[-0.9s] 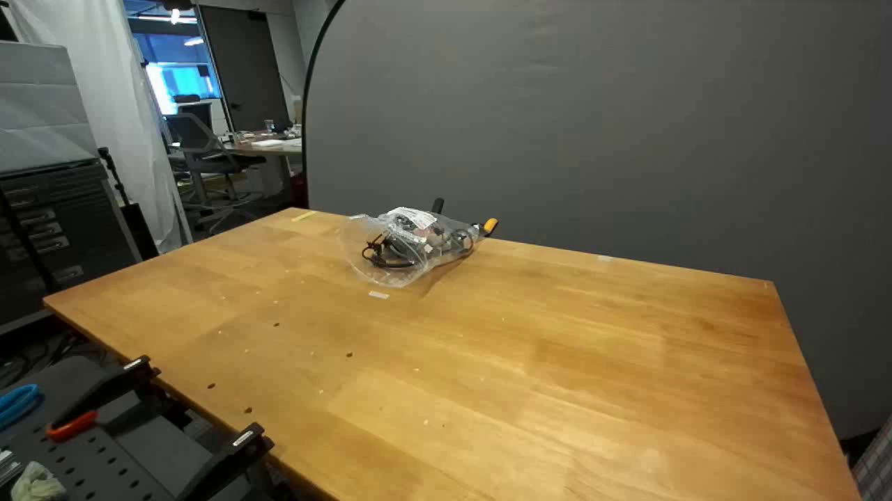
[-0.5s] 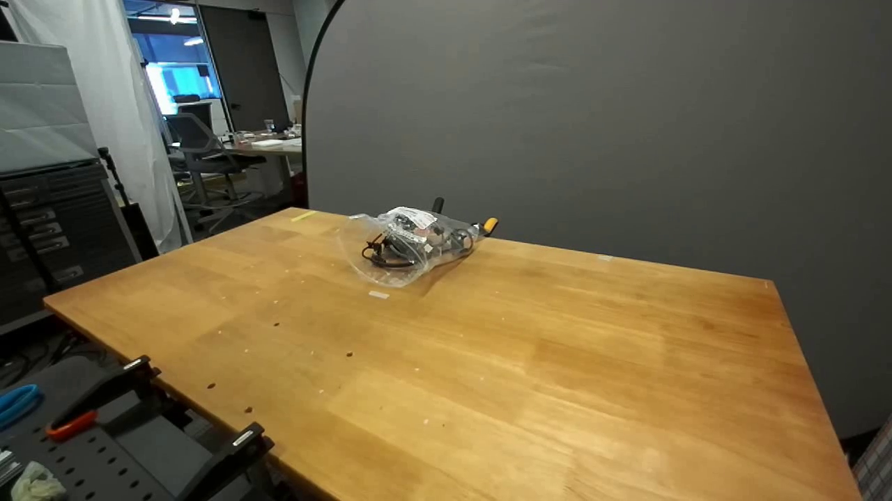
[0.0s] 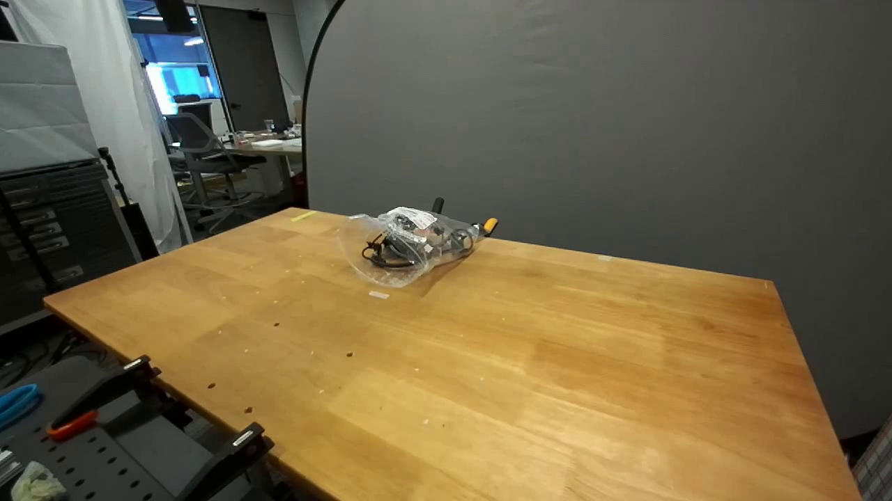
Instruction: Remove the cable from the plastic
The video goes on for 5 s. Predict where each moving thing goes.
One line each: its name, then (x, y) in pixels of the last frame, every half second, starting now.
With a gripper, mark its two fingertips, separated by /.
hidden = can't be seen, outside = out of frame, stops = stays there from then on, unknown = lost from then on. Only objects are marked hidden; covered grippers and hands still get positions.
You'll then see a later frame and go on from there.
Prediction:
gripper: outside/(186, 30) (271, 101)/(223, 119) (279, 185)/(242, 188) (298, 244)/(271, 236) (346, 258)/(321, 248) (384, 265)/(362, 253) (405, 259)/(389, 243) (405, 265)/(392, 247) (408, 271)/(401, 260) (406, 270)/(405, 268) (387, 245)/(386, 244)

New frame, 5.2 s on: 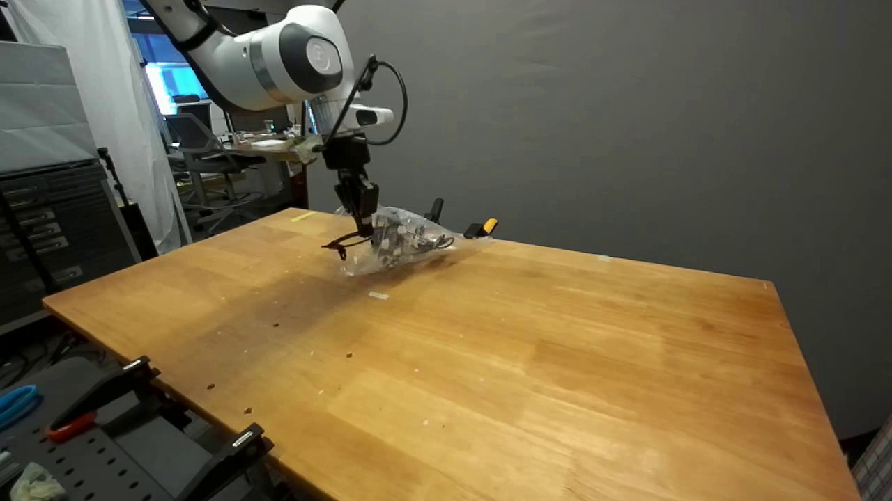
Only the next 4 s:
black cable harness: (392, 239) (338, 256) (244, 253) (173, 216) (178, 203) (226, 246) (262, 271) (302, 286) (309, 289)
clear plastic bag: (397, 239) (409, 258) (407, 264) (404, 264) (404, 264) (404, 264) (408, 264) (419, 263) (421, 263)
gripper: (370, 236)/(367, 235) (320, 219)/(317, 220) (257, 171)/(252, 171) (176, 117)/(170, 115) (156, 112)/(151, 110) (227, 197)/(223, 196) (288, 228)/(285, 227) (378, 261)/(360, 258) (404, 232)/(367, 231)

